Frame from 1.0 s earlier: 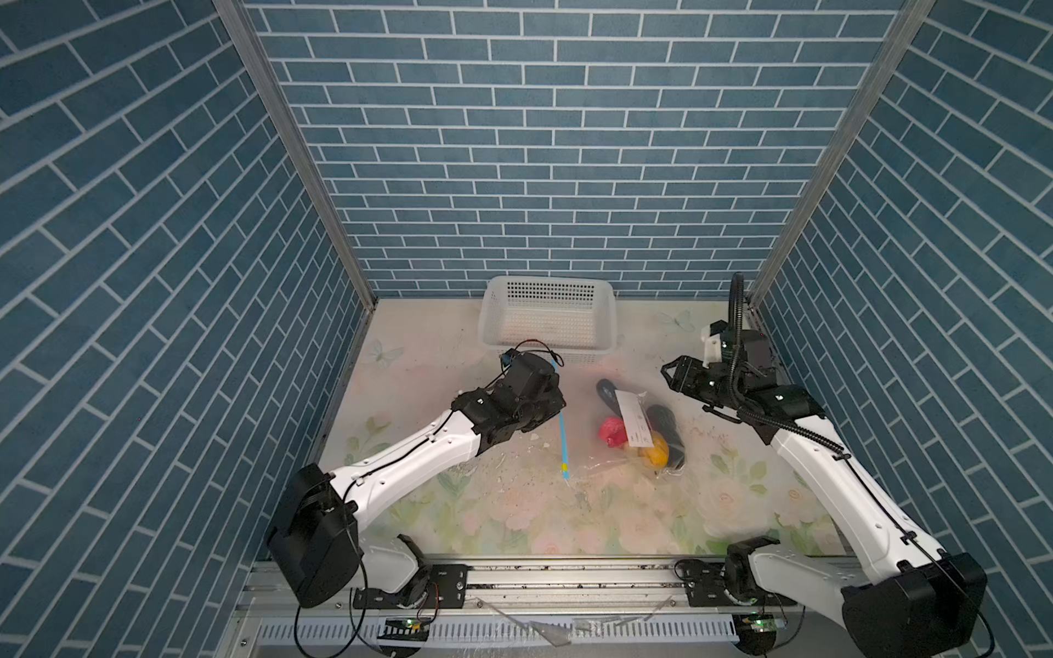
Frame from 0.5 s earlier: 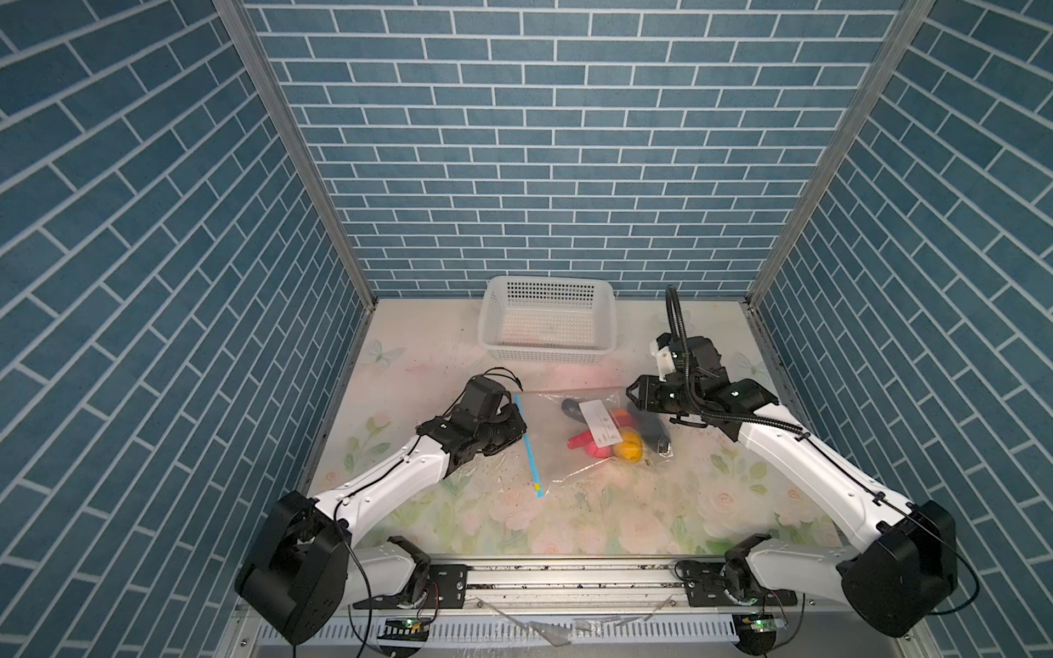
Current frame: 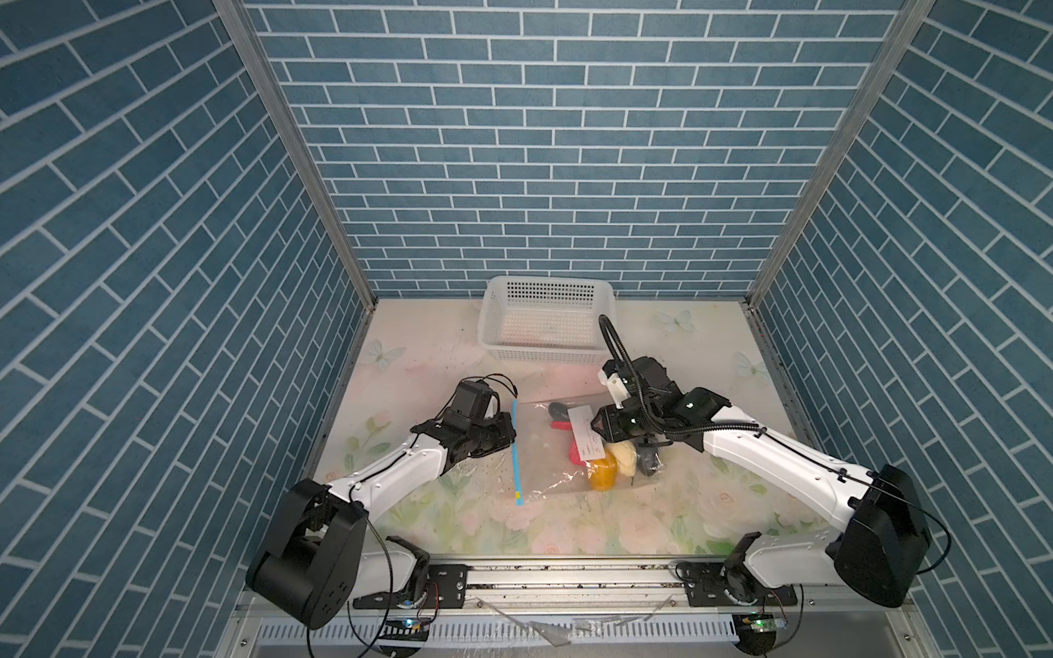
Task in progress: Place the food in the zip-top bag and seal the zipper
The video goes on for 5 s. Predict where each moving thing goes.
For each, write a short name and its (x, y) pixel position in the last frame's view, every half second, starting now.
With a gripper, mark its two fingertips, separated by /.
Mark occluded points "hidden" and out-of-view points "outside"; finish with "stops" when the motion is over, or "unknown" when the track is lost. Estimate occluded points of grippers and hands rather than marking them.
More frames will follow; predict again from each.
robot's left gripper: (514, 434)/(515, 434) (510, 448)/(511, 448) (509, 442)/(509, 441) (504, 441)/(505, 441) (498, 437)/(508, 436) (448, 397)/(490, 393) (410, 401)/(448, 403) (419, 388)/(458, 392) stops
robot's right gripper: (592, 426)/(604, 423) (589, 427)/(602, 423) (587, 423)/(599, 419) (587, 421)/(598, 418) (587, 418)/(599, 414) (633, 376)/(663, 371) (688, 372)/(728, 371) (690, 390)/(729, 389) (705, 392)/(741, 396) (700, 389)/(739, 394) (696, 389)/(735, 392)

